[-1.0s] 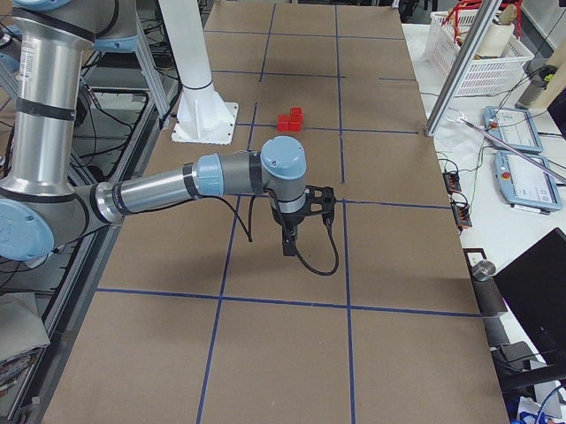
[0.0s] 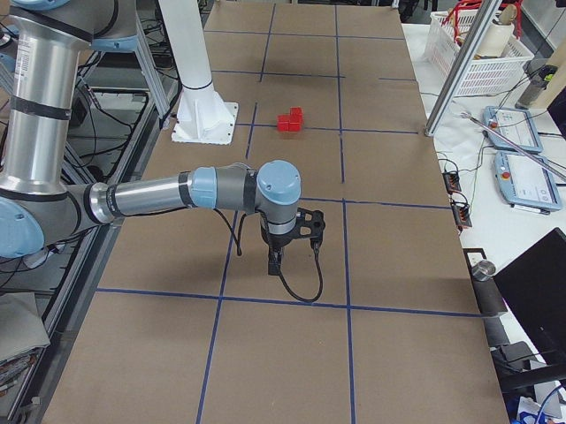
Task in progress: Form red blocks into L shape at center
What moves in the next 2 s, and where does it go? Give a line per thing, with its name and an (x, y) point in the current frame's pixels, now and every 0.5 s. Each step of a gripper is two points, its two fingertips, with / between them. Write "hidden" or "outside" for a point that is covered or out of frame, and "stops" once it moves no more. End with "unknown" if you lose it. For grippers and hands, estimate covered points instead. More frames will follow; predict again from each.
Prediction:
robot's right gripper: (279, 239)/(276, 269) (277, 244)/(273, 274) (276, 245)/(273, 276) (278, 248)/(276, 278) (278, 250)/(276, 281)

